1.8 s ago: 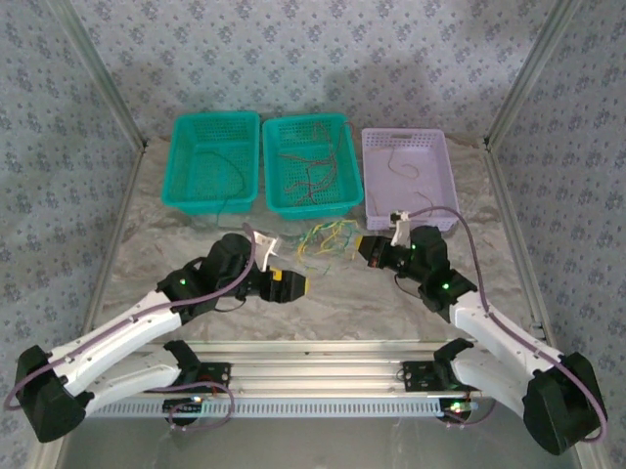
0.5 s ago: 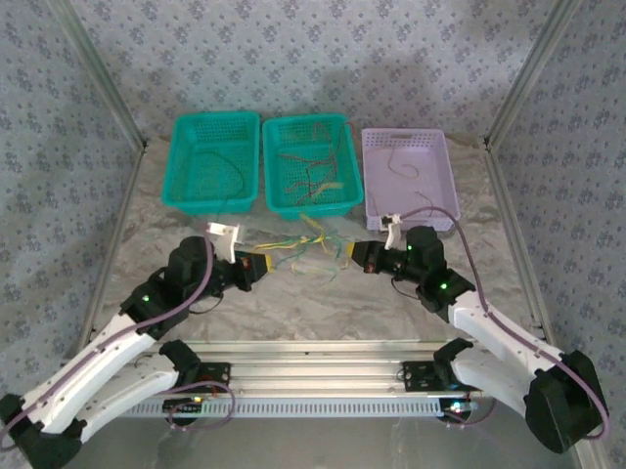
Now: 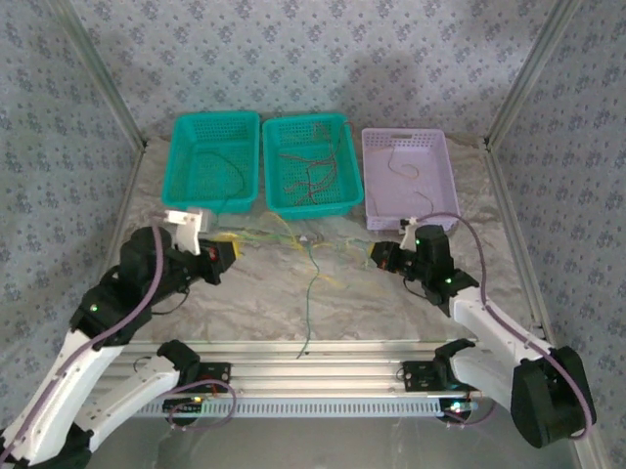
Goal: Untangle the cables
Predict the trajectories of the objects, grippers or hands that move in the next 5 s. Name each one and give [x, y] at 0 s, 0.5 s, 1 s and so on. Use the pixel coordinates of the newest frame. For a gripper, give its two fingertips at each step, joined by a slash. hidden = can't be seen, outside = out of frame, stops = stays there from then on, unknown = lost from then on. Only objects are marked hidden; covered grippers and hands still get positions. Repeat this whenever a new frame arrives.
yellow cable: [266, 233] [220, 195] [235, 199] [249, 202] [263, 211] [265, 216] [267, 230] [281, 231] [290, 235] [320, 224] [344, 213]
yellow-green cable: [272, 234] [240, 195] [256, 200] [272, 203] [284, 213] [287, 217] [291, 230] [299, 233] [305, 237] [328, 239] [347, 239]
yellow-green cable: [337, 256] [352, 237] [340, 250] [331, 261] stops
green cable: [342, 246] [377, 247] [366, 258] [358, 266] stops
robot's left gripper: [235, 242]/[235, 242] [198, 210]/[198, 210] [205, 199]/[205, 199] [220, 210]/[221, 210] [233, 215]/[234, 216] [237, 225]/[237, 225] [238, 237]/[239, 237] [254, 233]/[255, 233] [264, 241]/[265, 241] [265, 243]/[267, 243] [258, 246]/[275, 249]
robot's right gripper: [371, 249]/[371, 249] [410, 259]/[410, 259] [406, 258]/[406, 258] [373, 249]/[391, 253] [319, 257]/[336, 255] [294, 260]/[311, 256] [327, 222]/[342, 222] [307, 225]/[323, 226] [296, 223]/[305, 222] [337, 205]/[337, 205] [394, 200]/[395, 200]

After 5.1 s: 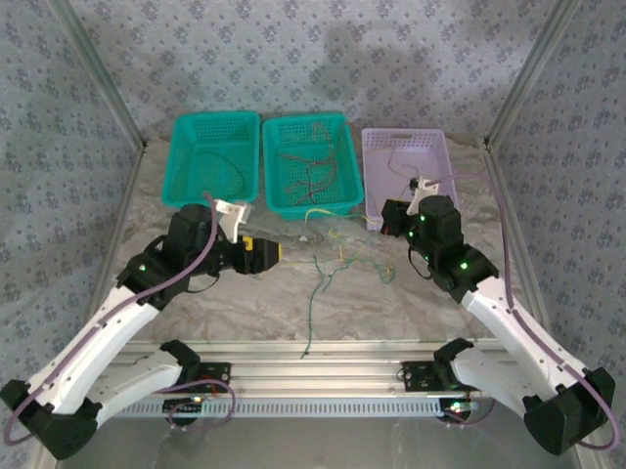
yellow cable: [342, 214] [339, 213] [335, 209] [331, 210] [335, 208] [356, 182] [377, 156] [380, 151] [383, 150] [384, 153] [385, 155]
yellow-green cable: [346, 239] [349, 243] [357, 246] [352, 249] [347, 246] [313, 233] [279, 220] [293, 222] [301, 227] [305, 234] [321, 220]
robot's left gripper: [261, 245]/[281, 248] [308, 268]/[328, 277] [311, 263]/[336, 273] [323, 256]/[332, 259] [311, 258]/[311, 258] [217, 230]/[218, 230] [243, 229]/[244, 229] [257, 230]/[258, 230] [267, 232]/[268, 232] stops
robot's right gripper: [387, 202]/[388, 202] [374, 202]/[374, 202] [370, 196]/[370, 196] [361, 197]/[361, 198] [375, 195]/[375, 196] [416, 186]/[416, 186] [409, 162]/[410, 162] [401, 168]/[401, 168] [402, 179]/[402, 179] [396, 179]/[396, 179] [387, 171]/[397, 183]

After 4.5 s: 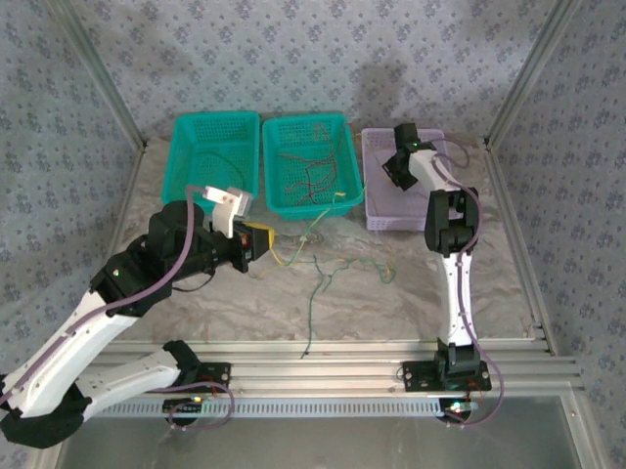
yellow-green cable: [305, 234] [321, 220] [336, 206] [380, 183] [395, 183] [405, 185] [410, 187] stops
yellow-green cable: [331, 261] [331, 261] [331, 261] [331, 261] [331, 261] [331, 261] [331, 261] [331, 261] [331, 261] [328, 247] [324, 230]
green cable: [358, 266] [358, 266] [358, 266] [358, 266] [358, 266] [358, 266] [358, 266] [358, 266] [360, 272] [354, 263] [347, 251]
robot's left gripper: [272, 232]/[273, 232] [272, 232]/[273, 233] [282, 215]/[283, 216] [353, 175]/[354, 175] [382, 179]/[383, 179] [374, 189]/[396, 193] [377, 146]/[407, 152] [314, 136]/[352, 140] [277, 219]/[311, 223] [282, 256]/[313, 258] [289, 259]/[318, 259]
robot's right gripper: [396, 179]/[396, 179] [387, 171]/[397, 183] [397, 142]/[410, 163] [432, 124]/[450, 149] [472, 158]/[494, 184] [445, 180]/[470, 201] [433, 192]/[459, 211] [367, 237]/[392, 245] [362, 265]/[376, 266] [357, 273]/[367, 273] [351, 255]/[352, 255]

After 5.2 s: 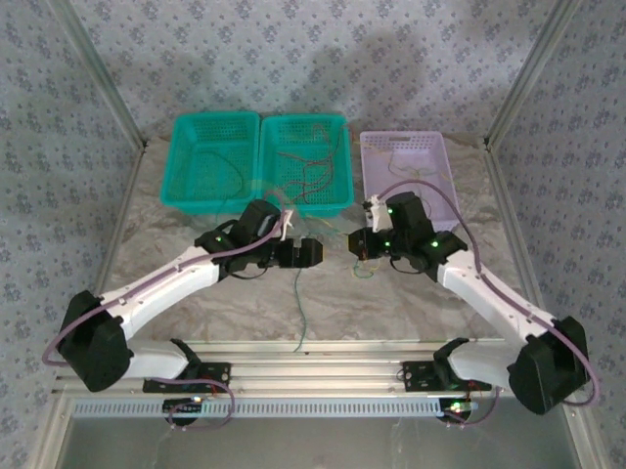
yellow-green cable: [323, 223] [309, 224] [298, 226] [295, 227] [291, 229] [298, 228] [305, 231] [307, 232] [307, 232] [333, 214] [333, 199]
green cable: [344, 246] [341, 248] [337, 249] [332, 253] [325, 259] [320, 269] [318, 276] [316, 279] [315, 278] [266, 236] [272, 224]
robot's left gripper: [292, 256]/[320, 255] [277, 248]/[303, 240] [288, 244]/[300, 236] [295, 233]/[295, 233] [290, 237]/[290, 237] [302, 239]/[302, 239] [301, 249]/[301, 249] [301, 250]/[302, 250] [296, 247]/[296, 247] [252, 212]/[252, 212] [221, 179]/[221, 179]
robot's right gripper: [348, 242]/[348, 242] [343, 249]/[344, 249] [337, 250]/[338, 250] [333, 253]/[333, 253] [335, 251]/[351, 252] [327, 241]/[344, 240] [319, 236]/[332, 230] [302, 254]/[311, 246] [309, 246]/[309, 246] [390, 209]/[390, 209] [418, 189]/[421, 190]

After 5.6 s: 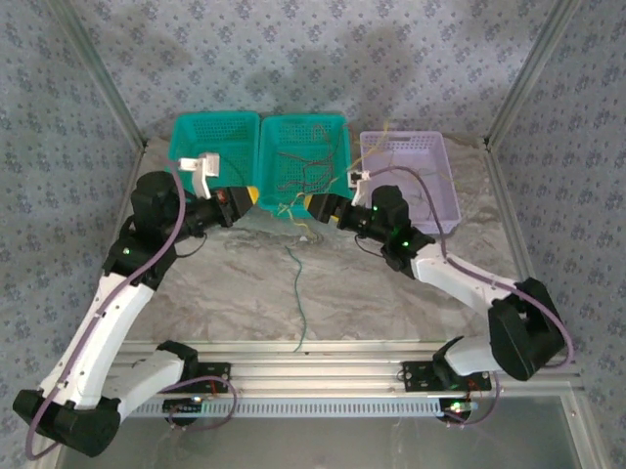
yellow-green cable: [333, 181] [336, 174] [333, 183] [328, 193] [334, 196] [336, 195] [342, 189] [370, 195] [396, 195] [465, 191] [469, 132]
green cable: [280, 208] [288, 215] [287, 224] [284, 229] [284, 229] [286, 229] [291, 234] [308, 235] [279, 234] [235, 223] [205, 186]
robot's left gripper: [256, 191]/[256, 191] [266, 199]/[266, 199] [265, 200]/[265, 200] [266, 199]/[266, 199] [264, 199]/[264, 199] [266, 202]/[266, 202] [266, 208]/[267, 208] [261, 220]/[261, 220] [247, 225]/[247, 225] [221, 221]/[221, 221] [187, 177]/[187, 177]
robot's right gripper: [306, 200]/[322, 205] [307, 192]/[319, 195] [330, 187]/[339, 188] [325, 191]/[335, 195] [326, 203]/[336, 206] [312, 199]/[322, 206] [319, 193]/[319, 193] [348, 200]/[348, 200] [398, 197]/[399, 197] [457, 196]/[457, 197] [459, 152]/[460, 152]

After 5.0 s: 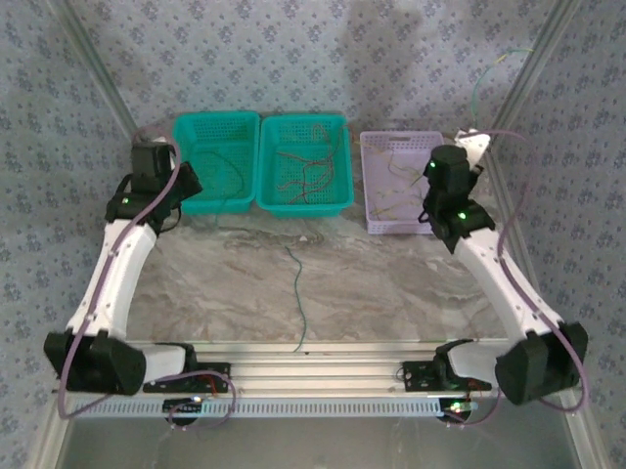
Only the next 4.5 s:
yellow-green cable: [469, 132] [426, 122] [406, 171] [399, 184] [394, 188] stops
green cable: [205, 186] [210, 184] [213, 181] [213, 181] [215, 181] [219, 180] [222, 180] stops
robot's left gripper: [187, 177]/[187, 177] [188, 167]/[188, 167] [195, 168]/[195, 168] [199, 169]/[199, 169] [201, 169]/[202, 169] [194, 170]/[215, 159] [187, 152]/[218, 135] [189, 194]/[220, 174] [250, 273]/[285, 266] [280, 295]/[304, 292]
robot's right gripper: [460, 152]/[460, 152] [436, 139]/[436, 139] [412, 174]/[412, 174] [402, 196]/[402, 196] [398, 208]/[399, 208] [395, 185]/[412, 186] [384, 170]/[410, 171] [311, 261]/[333, 252] [340, 238]/[364, 234] [355, 227]/[380, 224]

